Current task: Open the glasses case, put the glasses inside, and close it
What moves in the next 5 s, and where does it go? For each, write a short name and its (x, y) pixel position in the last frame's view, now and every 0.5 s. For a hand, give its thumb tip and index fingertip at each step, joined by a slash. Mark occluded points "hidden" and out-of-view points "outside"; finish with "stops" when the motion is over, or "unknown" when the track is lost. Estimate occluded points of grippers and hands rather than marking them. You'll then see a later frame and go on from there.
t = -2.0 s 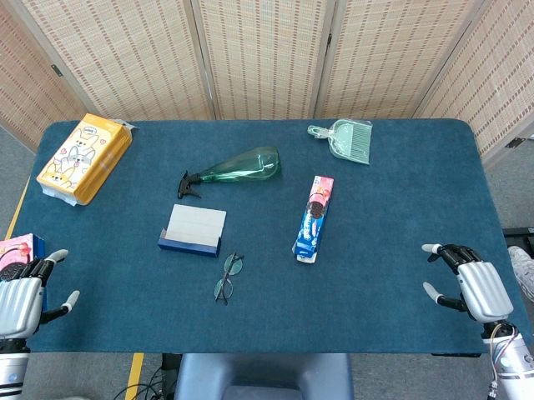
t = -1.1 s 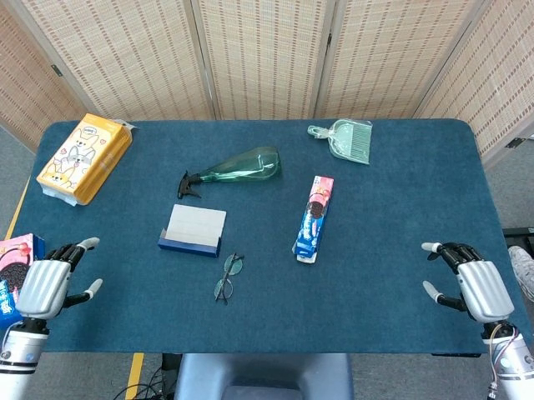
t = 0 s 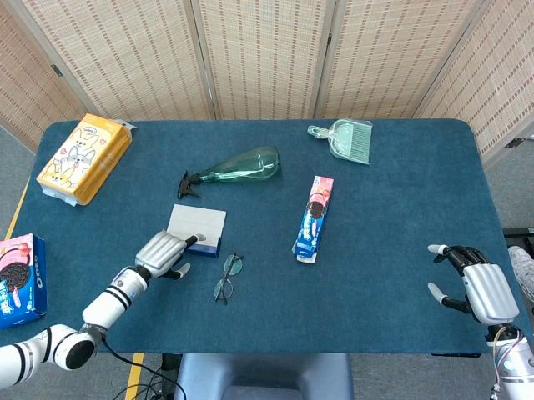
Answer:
blue glasses case: (193, 230) (193, 231) (190, 236) (156, 248) (156, 248) (156, 248) (175, 254) (183, 259) (183, 259) (183, 259) (179, 256)
left robot hand: (189, 265)/(204, 238) (194, 267)/(202, 243) (174, 267)/(183, 245) (132, 267)/(140, 244) (118, 254)/(124, 232) (115, 260)/(119, 239) (153, 250)/(158, 227) (168, 248)/(178, 224) (151, 275)/(164, 251) (148, 285)/(160, 261) (144, 274)/(155, 251)

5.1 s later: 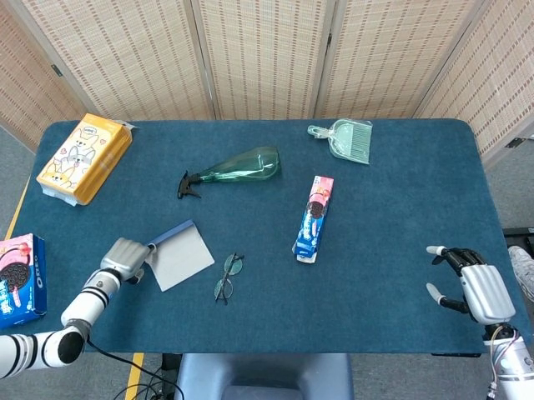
round thin-framed glasses: (229, 277) (229, 277) (229, 277) (229, 277) (229, 277) (229, 277) (229, 276) (225, 274) (219, 273) (216, 272) (215, 271)
left robot hand: (143, 271)/(154, 248) (145, 252)/(156, 231) (179, 259)/(192, 242) (210, 277)/(224, 259) (223, 280)/(238, 265) (225, 280)/(240, 268) (225, 279)/(239, 269) (220, 277)/(233, 267) (213, 277)/(226, 266) stops

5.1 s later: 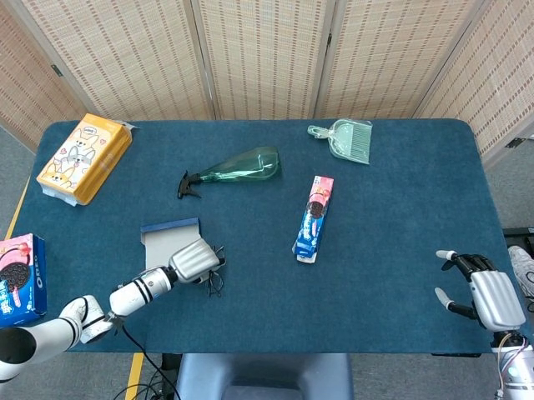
round thin-framed glasses: (214, 271) (209, 271) (192, 261) (175, 248) (169, 243) stops
left robot hand: (210, 275)/(223, 263) (213, 275)/(222, 266) (192, 263)/(202, 252) (174, 252)/(183, 239) (167, 249)/(175, 235) (167, 249)/(180, 219) (166, 260)/(181, 220) (165, 275)/(179, 236) (165, 283)/(180, 245) (165, 279)/(177, 242) (165, 269)/(176, 231)

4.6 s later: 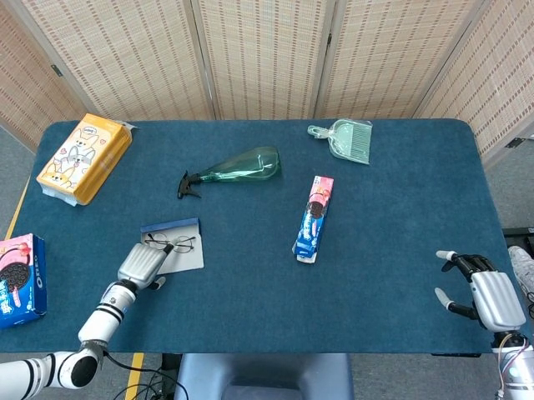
round thin-framed glasses: (170, 243) (171, 243) (171, 242) (169, 237) (167, 233) stops
left robot hand: (164, 278)/(176, 241) (165, 266)/(176, 228) (169, 256)/(180, 217) (166, 247)/(178, 206) (161, 243)/(172, 199) (163, 251)/(173, 211) (164, 266)/(175, 230) (162, 274)/(175, 238) (163, 275)/(175, 240) (165, 274)/(176, 238) (164, 270)/(175, 232)

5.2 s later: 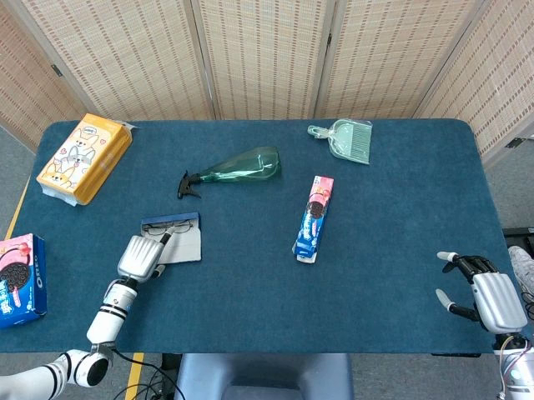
blue glasses case: (171, 238) (171, 233) (171, 229) (171, 229) (167, 251) (158, 254) (153, 245) (150, 241) stops
round thin-framed glasses: (168, 227) (168, 225) (168, 226) (169, 222) (165, 245) (156, 252) hidden hidden hidden hidden hidden
left robot hand: (164, 266)/(174, 228) (162, 252)/(168, 222) (166, 246)/(165, 234) (167, 251)/(166, 239) (158, 270)/(158, 255) (149, 270)/(149, 257) (143, 252)/(142, 240) (138, 237)/(140, 218) (135, 233)/(138, 206) (140, 248)/(146, 219) (146, 253)/(152, 225)

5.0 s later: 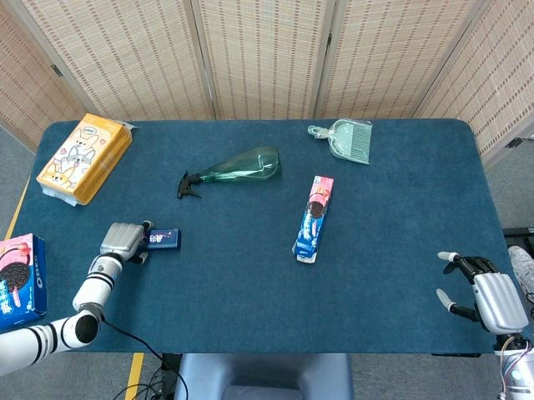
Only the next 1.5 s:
left robot hand: (146, 253)/(152, 225) (148, 250)/(149, 220) (137, 251)/(134, 206) (103, 267)/(92, 221)

